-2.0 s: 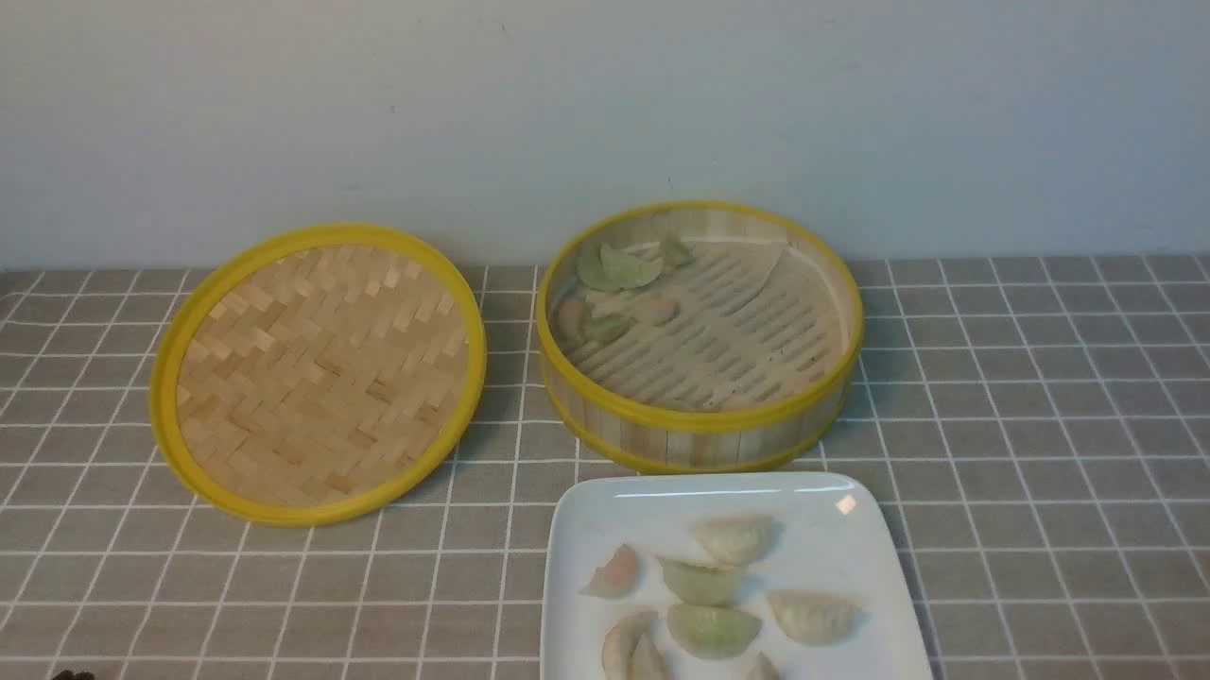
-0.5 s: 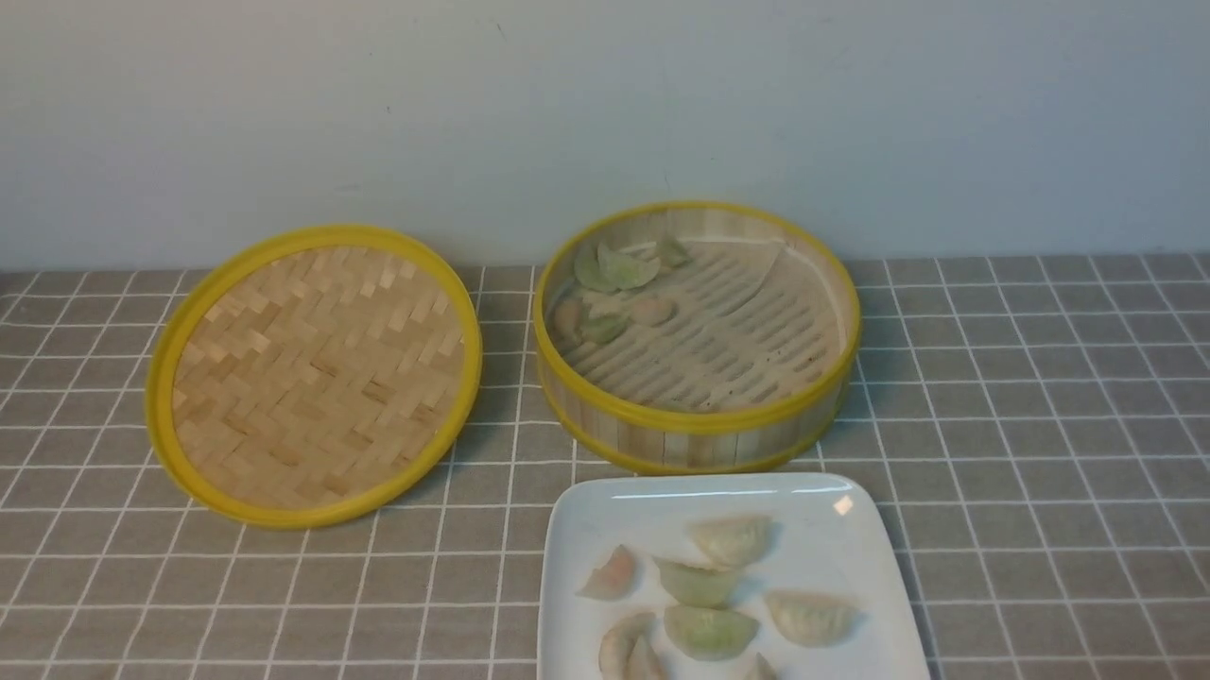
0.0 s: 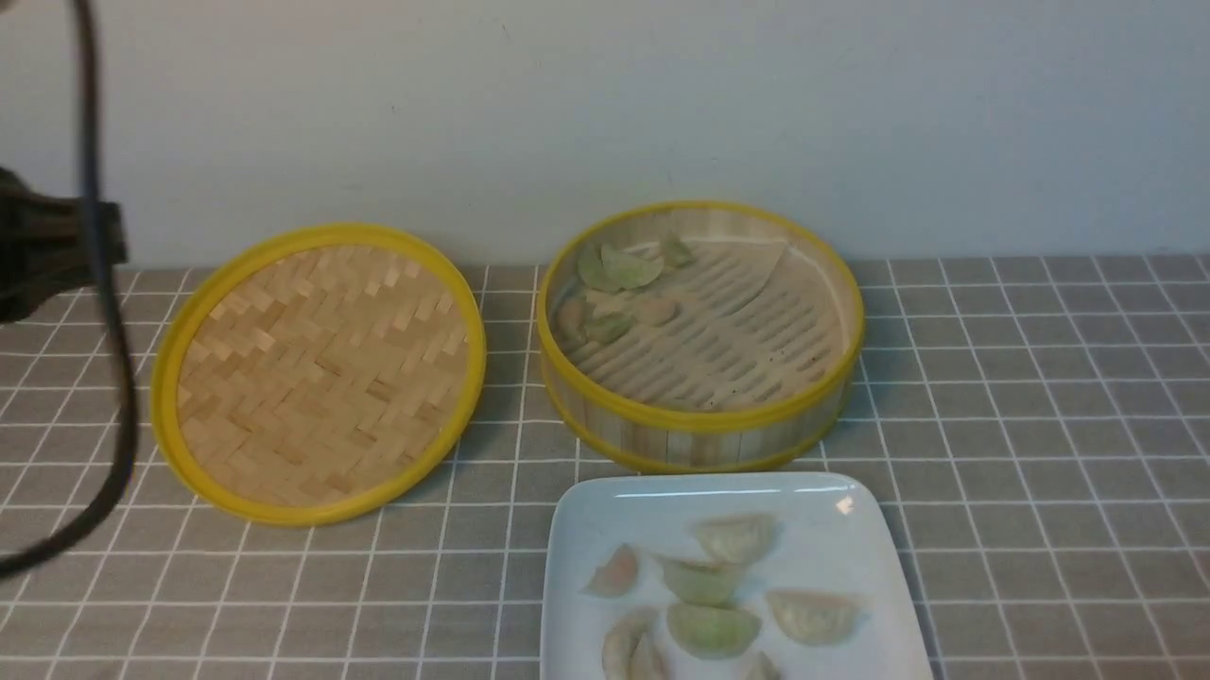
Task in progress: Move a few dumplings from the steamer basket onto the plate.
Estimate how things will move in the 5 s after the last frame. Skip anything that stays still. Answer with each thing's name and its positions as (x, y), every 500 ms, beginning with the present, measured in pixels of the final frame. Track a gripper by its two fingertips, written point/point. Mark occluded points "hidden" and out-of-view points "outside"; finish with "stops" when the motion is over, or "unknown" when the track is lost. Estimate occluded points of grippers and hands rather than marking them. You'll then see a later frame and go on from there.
small green dumpling: (607, 327) (607, 327) (607, 327) hidden hidden (620, 285) (669, 557) (615, 612) stops
robot's left gripper: (100, 252)/(100, 252) (478, 248)/(478, 248) (612, 264)/(615, 266) (607, 296)/(645, 324) (613, 325)/(629, 336) (635, 275)/(656, 288) (688, 545)/(706, 563) (715, 353)/(746, 379) (665, 240)/(675, 247) (651, 270)/(687, 298) (645, 278)/(680, 306)

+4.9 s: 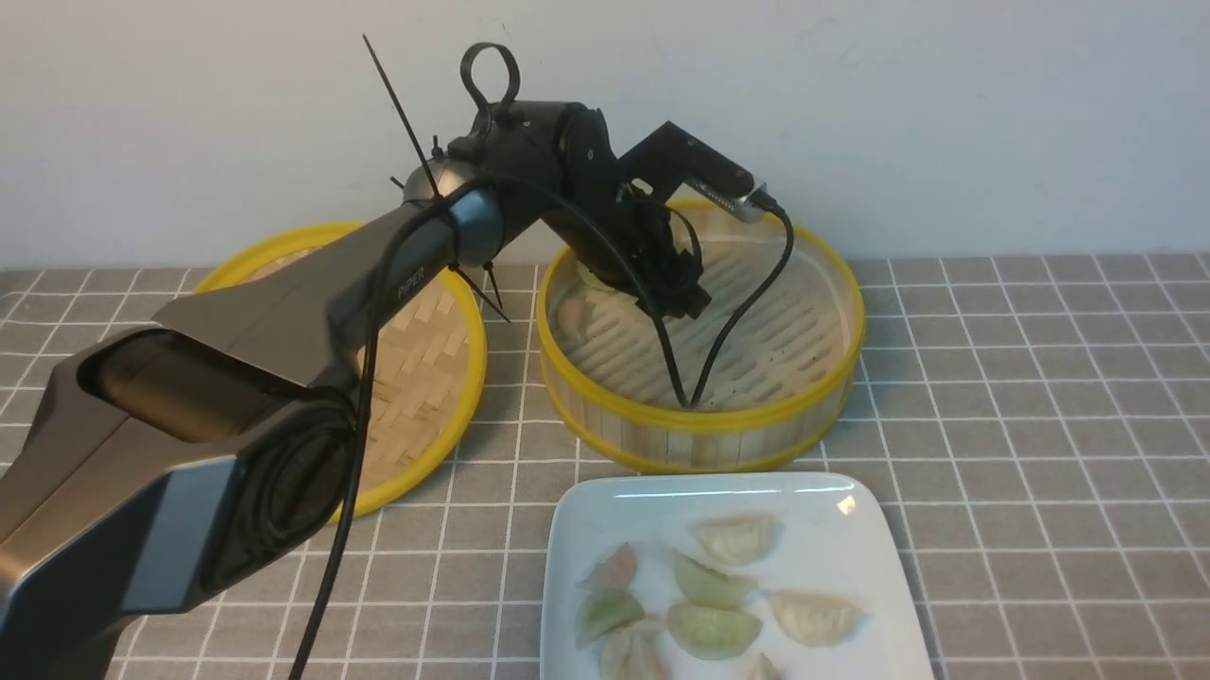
robot's left gripper: (649, 275)/(684, 303) (640, 299)/(674, 327) (652, 319)/(667, 330) (649, 221)/(668, 232) (627, 475)/(647, 489) (638, 552)/(684, 600) (675, 407)/(677, 409) (495, 306)/(495, 306) (319, 282)/(319, 282) (135, 630)/(135, 630) outside

